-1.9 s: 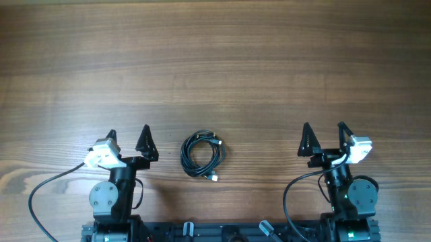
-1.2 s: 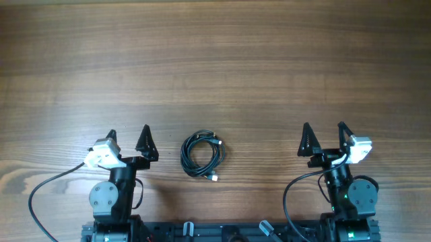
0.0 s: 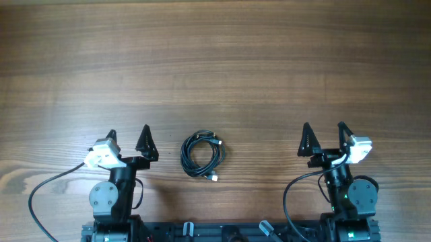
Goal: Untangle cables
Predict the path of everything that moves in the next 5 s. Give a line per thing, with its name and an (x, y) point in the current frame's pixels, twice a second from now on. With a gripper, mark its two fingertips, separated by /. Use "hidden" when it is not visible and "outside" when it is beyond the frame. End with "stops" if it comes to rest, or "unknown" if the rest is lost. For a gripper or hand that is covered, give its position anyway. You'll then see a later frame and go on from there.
black cable bundle: (202, 155) (202, 155) (202, 155) (202, 155) (202, 155) (202, 155) (202, 154) (201, 150) (200, 147) (206, 128) (210, 102)
robot's left gripper: (115, 130)/(146, 126) (123, 132)/(153, 130) (124, 127)/(157, 121) (161, 131)/(195, 135) (162, 136)/(195, 138) (167, 143)/(198, 146) (167, 150)/(198, 154) (170, 146)/(200, 150) (186, 145)/(187, 145) (193, 127)/(194, 127) (192, 95)/(193, 95)

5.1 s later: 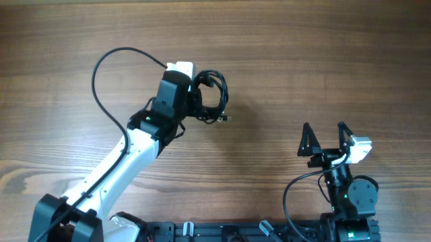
black cable bundle: (210, 96) (220, 94) (229, 92) (243, 95) (233, 83) (218, 62) (204, 52) (206, 60) (209, 65) (215, 68) (218, 70)
robot's left gripper: (192, 91)/(193, 91) (192, 73)/(193, 73) (206, 75)/(207, 75) (233, 78)/(233, 79) (223, 66)/(224, 67) (204, 58)/(204, 58) (194, 61)/(194, 61) (194, 73)/(194, 72) (210, 82)/(210, 82) (211, 83)/(211, 82) (215, 86)/(215, 85)
robot's right gripper: (306, 124)/(339, 123) (307, 123)/(338, 123) (303, 124)/(323, 123) (282, 146)/(306, 122) (275, 156)/(298, 126) (263, 126)/(279, 98) (233, 108)/(243, 83) (218, 94)/(237, 77) (220, 93)/(236, 82) (227, 87)/(235, 82) (236, 85)/(237, 84)

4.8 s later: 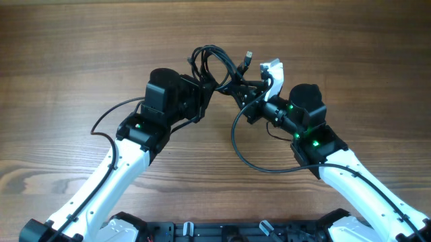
black cable bundle: (217, 69) (221, 72) (223, 74) (218, 74) (211, 73) (208, 73) (209, 78) (214, 88) (216, 90) (217, 91) (222, 81)
robot's left gripper: (214, 85)/(214, 84) (216, 86)/(216, 86) (216, 88)/(216, 88) (210, 90)/(210, 89) (193, 85)/(193, 84) (193, 84)/(193, 84) (189, 88)/(190, 88) (204, 93)/(204, 93) (204, 93)/(204, 93) (204, 93)/(207, 93) (194, 92)/(213, 93)
robot's right gripper: (231, 86)/(235, 83) (238, 85)/(239, 85) (239, 87)/(240, 87) (237, 89)/(238, 88) (257, 82)/(264, 83) (244, 83)/(272, 84) (224, 92)/(250, 79) (226, 95)/(232, 90) (224, 97)/(235, 87) (227, 94)/(228, 93) (234, 86)/(235, 85)

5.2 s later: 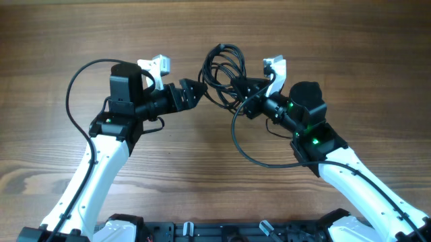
black cable bundle: (224, 77) (224, 68) (214, 70) (212, 77) (211, 84) (211, 90) (214, 91) (214, 92) (216, 98) stops
robot's left gripper: (185, 91)/(206, 87) (189, 88)/(209, 82) (199, 84)/(213, 82) (209, 81)/(210, 81) (207, 79)/(208, 79) (204, 80)/(205, 80) (205, 79)/(206, 80) (216, 81)/(217, 81) (230, 84)/(231, 85) (210, 87)/(212, 87) (205, 92)/(206, 92)
robot's right gripper: (233, 80)/(235, 79) (235, 67)/(236, 67) (228, 69)/(228, 69) (228, 74)/(229, 74) (226, 73)/(242, 80) (235, 77)/(258, 83) (225, 82)/(242, 83) (221, 85)/(236, 89) (226, 90)/(229, 91) (225, 87)/(227, 87) (224, 83)/(226, 83)

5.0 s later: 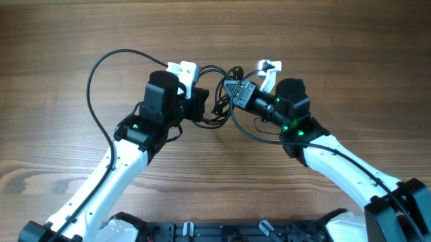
black cable bundle: (215, 96) (216, 93) (220, 94) (222, 94) (224, 95) (222, 94) (222, 94) (218, 92) (211, 88) (210, 84) (219, 86)
robot's left gripper: (205, 92)/(206, 92) (194, 92)/(196, 93) (199, 90)/(223, 96) (213, 94)/(218, 96) (218, 96)/(228, 101) (218, 95)/(226, 99) (218, 95)/(222, 97) (204, 94)/(204, 94) (199, 92)/(199, 92) (197, 91)/(197, 91) (212, 90)/(212, 91)
robot's right gripper: (224, 83)/(226, 83) (224, 79)/(225, 80) (227, 77)/(228, 78) (230, 78)/(231, 78) (232, 78)/(233, 78) (227, 78)/(228, 79) (224, 79)/(225, 79) (222, 82)/(223, 83) (220, 84)/(227, 90) stops

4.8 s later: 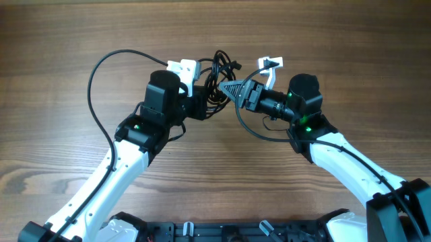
black cable bundle: (216, 84) (222, 89) (220, 89) (218, 89) (214, 88) (218, 89) (212, 85) (212, 85) (222, 90) (235, 95) (232, 88)
robot's left gripper: (209, 89)/(210, 89) (219, 94)/(219, 94) (224, 96)/(224, 97) (215, 91)/(215, 91) (199, 93)/(200, 94) (195, 94)/(195, 94) (200, 93)/(200, 93) (200, 93)/(200, 93) (217, 101)/(217, 101) (224, 104)/(225, 104) (213, 91)/(213, 91)
robot's right gripper: (220, 85)/(228, 88) (220, 86)/(228, 88) (225, 85)/(225, 85) (225, 85)/(226, 85) (221, 85)/(221, 85) (241, 86)/(241, 86) (246, 86)/(253, 92) (239, 83)/(247, 84) (233, 89)/(245, 91) (243, 89)/(260, 97) (249, 88)/(267, 98)

